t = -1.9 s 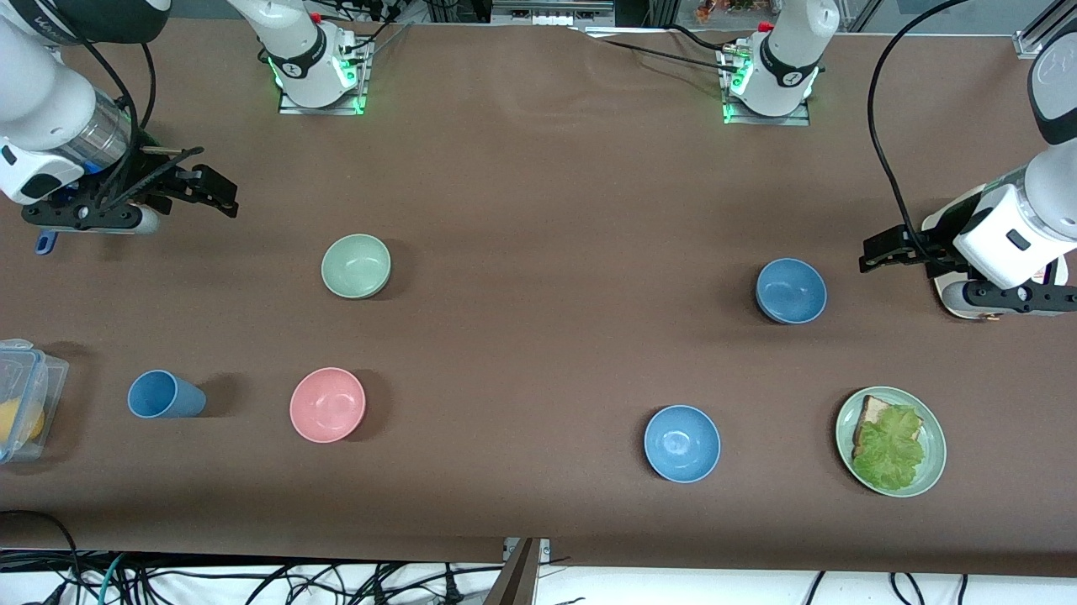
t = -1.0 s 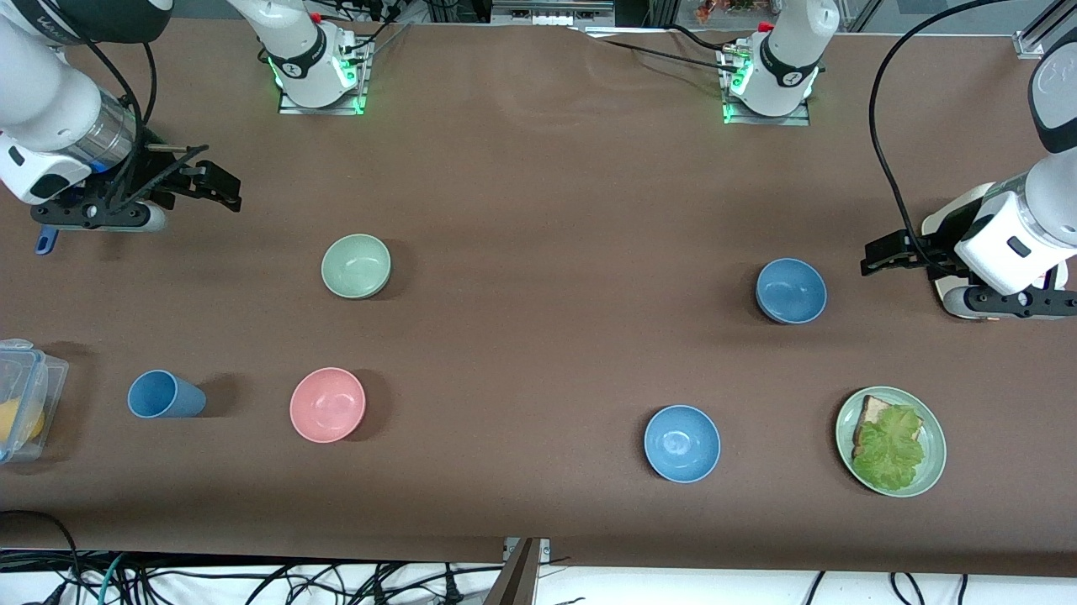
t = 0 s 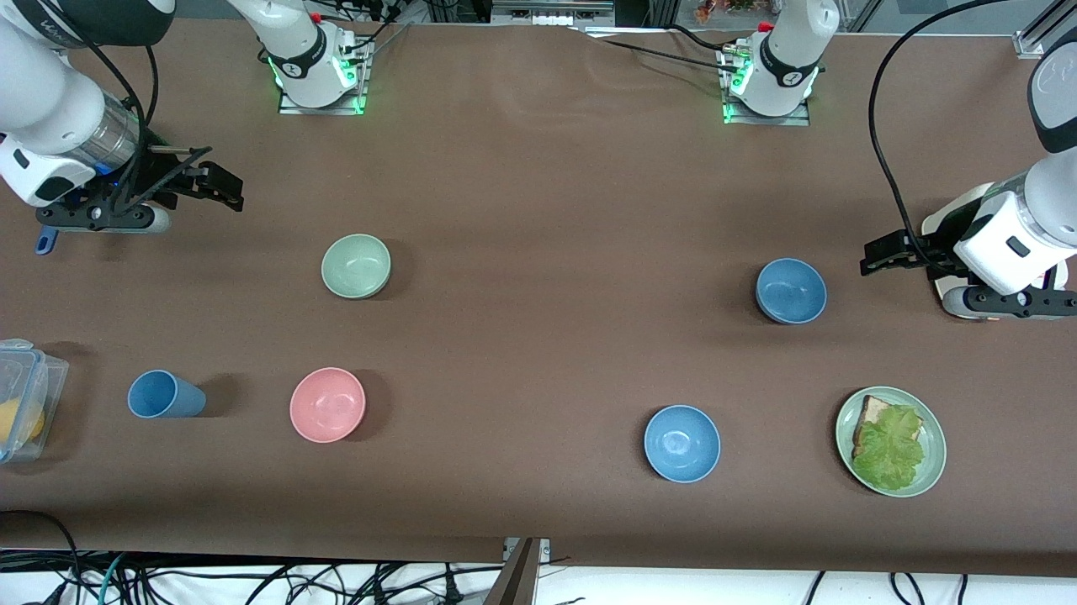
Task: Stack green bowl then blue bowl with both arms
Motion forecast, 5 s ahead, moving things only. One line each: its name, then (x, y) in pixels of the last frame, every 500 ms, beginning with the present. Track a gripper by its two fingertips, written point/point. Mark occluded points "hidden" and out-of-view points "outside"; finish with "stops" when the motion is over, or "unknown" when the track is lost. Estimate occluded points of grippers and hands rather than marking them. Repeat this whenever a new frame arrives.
green bowl: (355, 266) (355, 266) (355, 266) (355, 266) (355, 266) (366, 266) (453, 265) (530, 265) (542, 270) (555, 276) (555, 276)
robot's left gripper: (864, 269)/(925, 272) (864, 269)/(925, 272) (864, 269)/(925, 272) (856, 294)/(916, 295) (850, 307)/(902, 304) (843, 306)/(894, 305) (842, 306)/(893, 305) (835, 307)/(885, 306) (811, 296)/(858, 296) (797, 290)/(841, 292) (805, 290)/(842, 293)
robot's right gripper: (178, 204)/(238, 206) (184, 206)/(243, 208) (202, 213)/(260, 213) (262, 252)/(309, 252) (305, 267)/(345, 267) (331, 272)/(343, 272) (413, 267)/(415, 267) (511, 270)/(513, 270) (520, 276)/(533, 277) (443, 286)/(490, 295) (244, 254)/(299, 255)

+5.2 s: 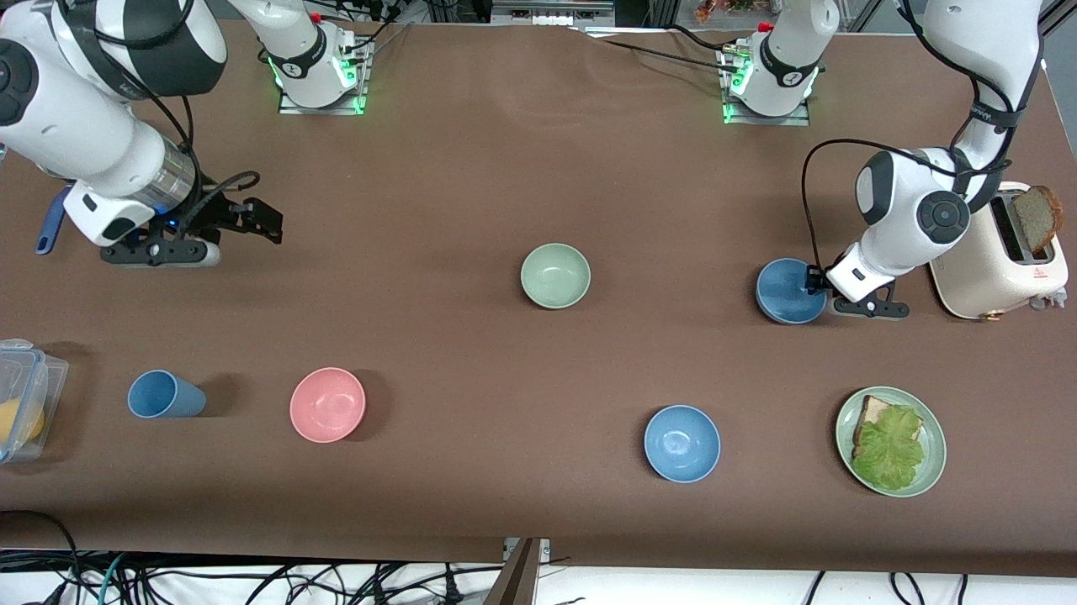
blue bowl: (791, 291) (788, 284) (739, 276) (689, 267) (618, 262) (542, 261) (547, 270) (551, 269) stops
robot's left gripper: (809, 291)/(832, 293) (816, 288)/(818, 288) (817, 284)/(820, 284) (735, 274)/(737, 274) (628, 249)/(631, 250) (573, 264)/(576, 265) (579, 273)/(581, 273) (583, 272)/(585, 272) (582, 269)/(587, 270) (569, 272)/(605, 276) (607, 277)/(660, 281)
robot's right gripper: (220, 237)/(276, 237) (199, 228)/(255, 230) (197, 230)/(253, 232) (193, 235)/(249, 233) (188, 237)/(245, 233) stops

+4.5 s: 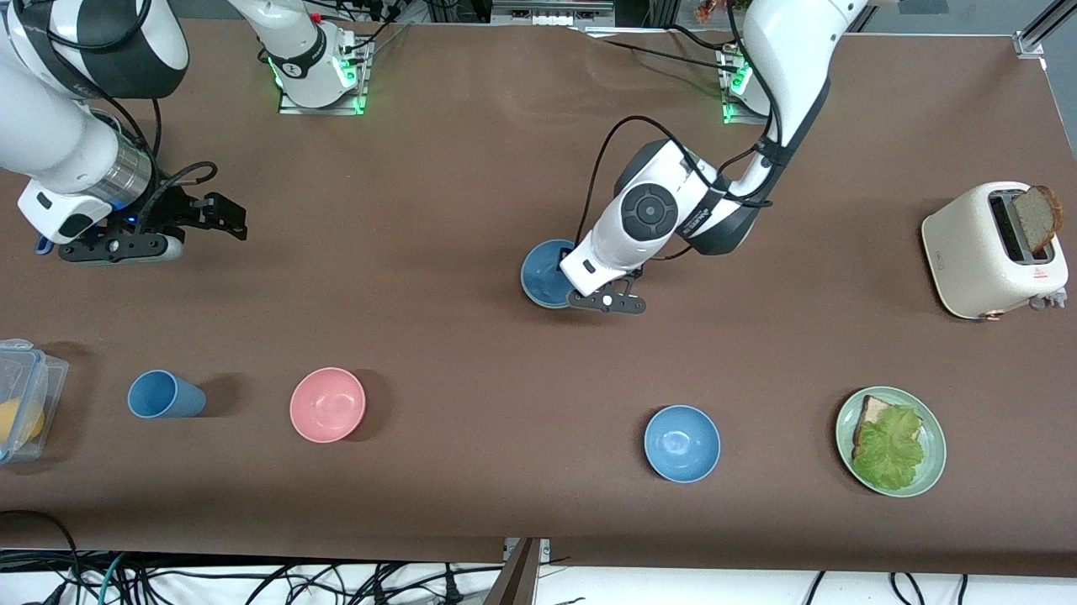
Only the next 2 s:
robot's left gripper: (569, 272)/(605, 277) (609, 278)/(662, 281) (785, 298)/(840, 283) (866, 285)/(924, 274) (879, 274)/(939, 270)

